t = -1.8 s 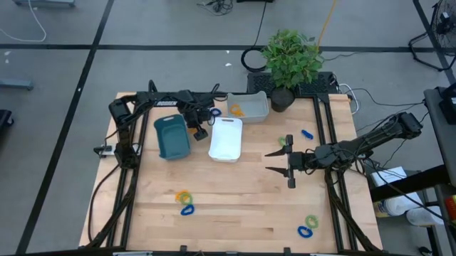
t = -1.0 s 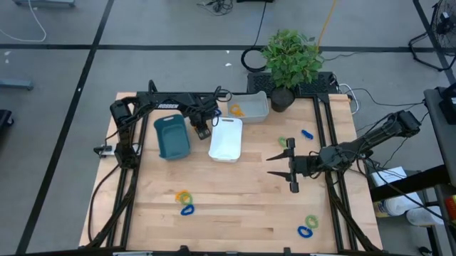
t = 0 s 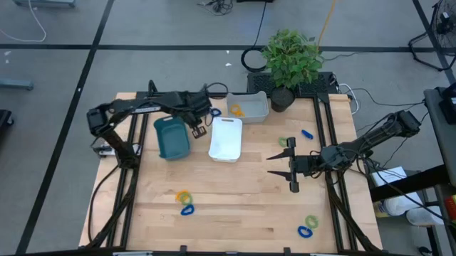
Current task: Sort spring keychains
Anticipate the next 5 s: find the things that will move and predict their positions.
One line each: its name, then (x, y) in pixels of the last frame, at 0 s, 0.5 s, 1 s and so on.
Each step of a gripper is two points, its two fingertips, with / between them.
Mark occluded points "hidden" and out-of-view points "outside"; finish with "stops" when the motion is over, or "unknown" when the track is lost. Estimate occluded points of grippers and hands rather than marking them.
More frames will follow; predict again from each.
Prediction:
orange spring keychain: hidden (206, 118) (209, 121) (215, 112) (229, 104) (238, 104) (238, 106) (238, 108) stops
robot's left gripper: (198, 122)/(198, 122) (207, 117)/(207, 117) (209, 125)/(209, 125) (212, 113)/(212, 113) (228, 106)/(228, 106) (239, 101)/(239, 101) (236, 106)/(236, 106) (237, 103)/(237, 108) (237, 101)/(238, 115) (226, 93)/(230, 108) (200, 119)/(204, 136)

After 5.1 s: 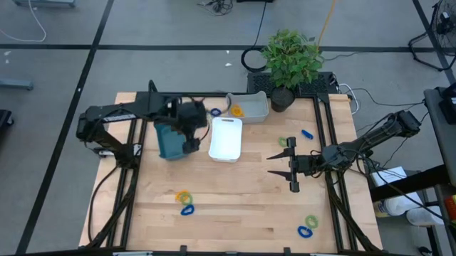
robot's left gripper: (197, 125)/(201, 142) (184, 148)/(185, 166) (172, 169)/(173, 186) (167, 175)/(168, 194) (170, 183)/(167, 201) (176, 189)/(173, 206) (176, 194)/(172, 210) (180, 194)/(174, 209) (182, 196)/(173, 210) (181, 201)/(172, 215) (181, 201)/(175, 211)

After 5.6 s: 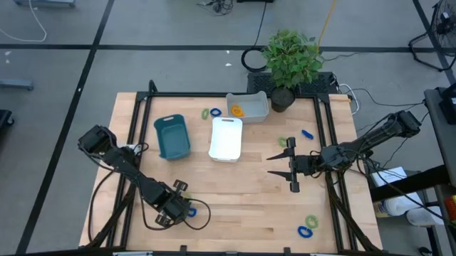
orange spring keychain: hidden hidden hidden hidden hidden hidden (206, 122) (211, 111) (223, 97) (233, 96) (239, 101)
robot's left gripper: (179, 205)/(179, 206) (178, 210)/(178, 210) (176, 209)/(176, 209) (175, 194)/(175, 194) (181, 165)/(181, 166) (195, 138)/(195, 138) (201, 128)/(201, 128) (214, 114)/(214, 114) (224, 100)/(224, 100) (234, 99)/(234, 99) (241, 104)/(241, 104)

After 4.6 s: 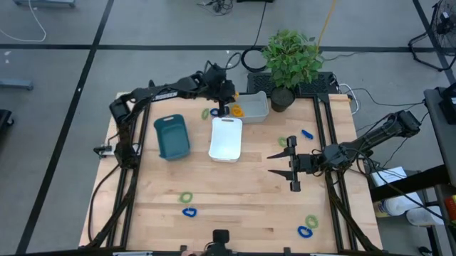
orange spring keychain: (234, 96) (240, 102) (242, 107) (243, 112) stops
robot's left gripper: (235, 100)/(235, 100) (240, 105)/(240, 105) (239, 102)/(240, 108) (238, 99)/(241, 110) (232, 113)/(230, 127) (205, 132)/(204, 147) (185, 145)/(184, 160) (185, 151)/(183, 165) stops
robot's right gripper: (268, 169)/(267, 158) (268, 169)/(267, 158) (268, 170)/(267, 158) (268, 169)/(267, 158) (267, 165)/(268, 150) (266, 174)/(266, 155) (265, 166)/(268, 148) (279, 146)/(286, 131) (298, 137)/(308, 124) (301, 131)/(312, 120) (299, 136)/(307, 125)

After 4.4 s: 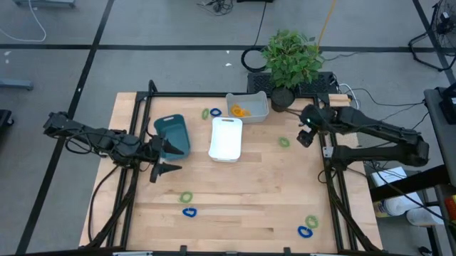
blue spring keychain: hidden hidden hidden (307, 134) (307, 136) hidden hidden hidden (242, 172) (238, 159) (231, 142)
robot's right gripper: (301, 132)/(311, 120) (299, 136)/(307, 125) (301, 134)/(309, 124) (303, 138)/(309, 129) (306, 135)/(308, 133) (303, 132)/(303, 132) (297, 141)/(297, 141) (270, 153)/(270, 153) (247, 169)/(247, 169) (234, 160)/(234, 160) (232, 137)/(232, 137)

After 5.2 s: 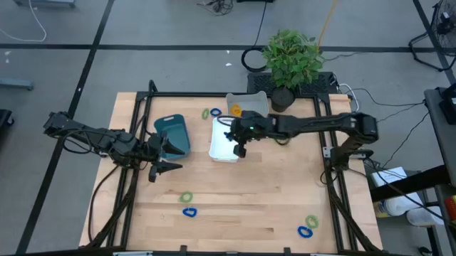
blue spring keychain: (228, 136) hidden (224, 147) stops
robot's right gripper: (227, 135)/(227, 135) (224, 143)/(224, 143) (224, 148)/(225, 142) (221, 148)/(223, 137) (223, 160)/(224, 147) (249, 181)/(251, 167) (279, 210)/(279, 195) (295, 228)/(295, 212) (303, 236)/(303, 221) (306, 238)/(304, 224) (305, 231)/(303, 218)

